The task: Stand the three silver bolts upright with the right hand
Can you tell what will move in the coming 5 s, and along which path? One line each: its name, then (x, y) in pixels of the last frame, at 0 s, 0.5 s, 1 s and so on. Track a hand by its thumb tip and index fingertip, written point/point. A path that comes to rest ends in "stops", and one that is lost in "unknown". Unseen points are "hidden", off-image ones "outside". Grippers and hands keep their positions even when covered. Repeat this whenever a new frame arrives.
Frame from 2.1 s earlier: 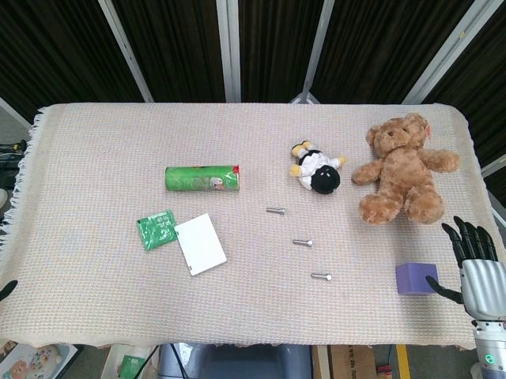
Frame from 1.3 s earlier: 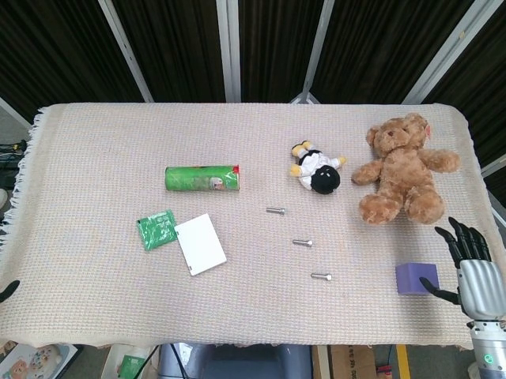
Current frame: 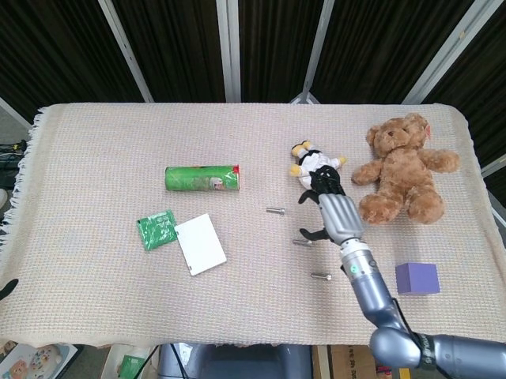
right robot hand: (301, 230)/(300, 202) (268, 220)/(266, 198) (264, 220)/(263, 200) (263, 220)/(263, 201) (265, 216)/(266, 201) (266, 216)/(267, 204) (270, 215)/(271, 205) stops
left robot hand: (17, 280)/(0, 231) (20, 279)/(0, 231) (16, 278)/(0, 229) (11, 277)/(0, 229) (7, 277)/(0, 229) stops

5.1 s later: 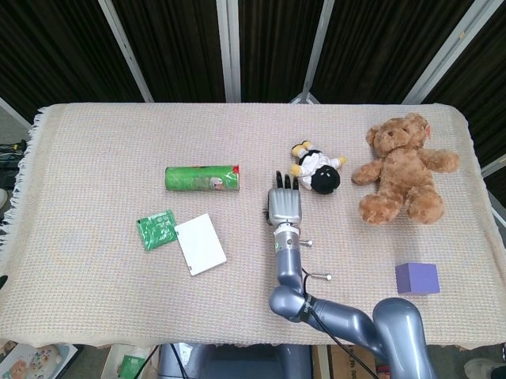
right robot hand: (266, 213)/(268, 208) (264, 216)/(265, 208) (263, 215)/(265, 208) (265, 214)/(266, 208) (265, 214)/(266, 208) (264, 211)/(266, 206) (265, 209)/(267, 203) (269, 207)/(270, 201) (271, 205)/(274, 200) stops

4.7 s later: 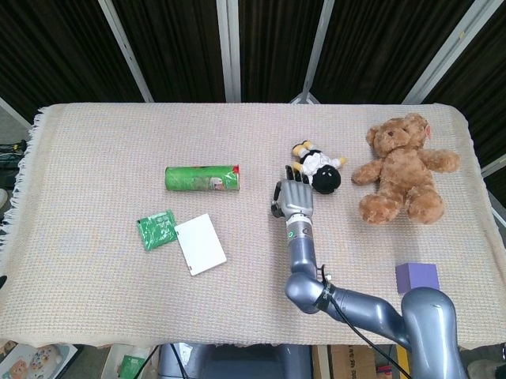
right robot hand: (273, 206)/(275, 201) (274, 205)/(276, 200) (274, 205)/(277, 200) (275, 205)/(277, 199) (275, 207)/(277, 197) (276, 209)/(277, 185) (290, 218)/(290, 184) (286, 242)/(286, 215) (290, 242)/(288, 224) (291, 246)/(289, 230) (292, 248)/(291, 234)

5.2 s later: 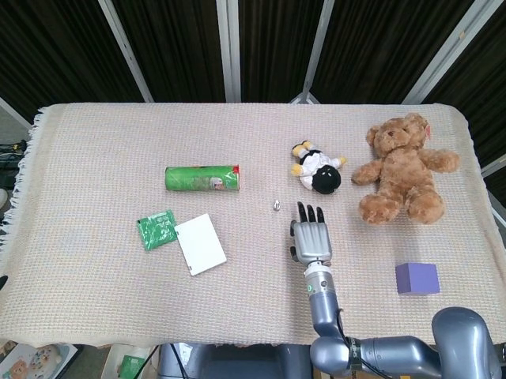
silver bolt: (303, 242) (303, 242) (303, 242) (303, 242) (303, 242) (303, 242) (303, 241) (302, 239) (300, 238) (302, 232) (305, 225)
right robot hand: (293, 248)/(292, 235) (291, 248)/(291, 235) (293, 247)/(293, 235) (294, 247)/(295, 237) (296, 246)/(296, 238) (296, 245)/(297, 240) (296, 243)/(297, 238) (295, 242)/(296, 236) (293, 239)/(295, 234) (296, 233)/(298, 227) (303, 225)/(304, 220)

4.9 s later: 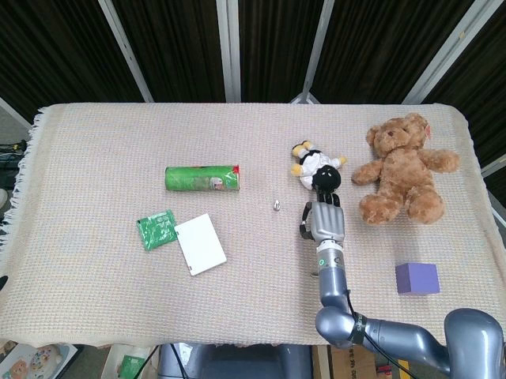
right robot hand: (302, 226)/(304, 220) (304, 224)/(306, 219) (304, 226)/(306, 220) (305, 227)/(306, 220) (306, 228)/(306, 211) (315, 232)/(317, 198) (332, 260)/(331, 228) (324, 281)/(323, 259) (322, 280)/(320, 266) (317, 283)/(315, 267) (315, 283)/(313, 265)

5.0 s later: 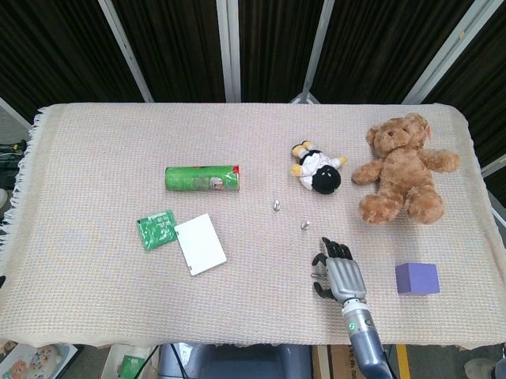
silver bolt: (321, 276) (321, 276) (321, 277) (321, 277) (322, 277) (322, 278) (321, 272) (320, 267) (320, 264) stops
right robot hand: (315, 283)/(313, 265) (315, 283)/(314, 272) (314, 281)/(314, 273) (313, 280)/(315, 274) (314, 280)/(316, 274) (315, 280)/(317, 274) (314, 274)/(316, 268) (315, 269)/(318, 263) (317, 266)/(320, 261) stops

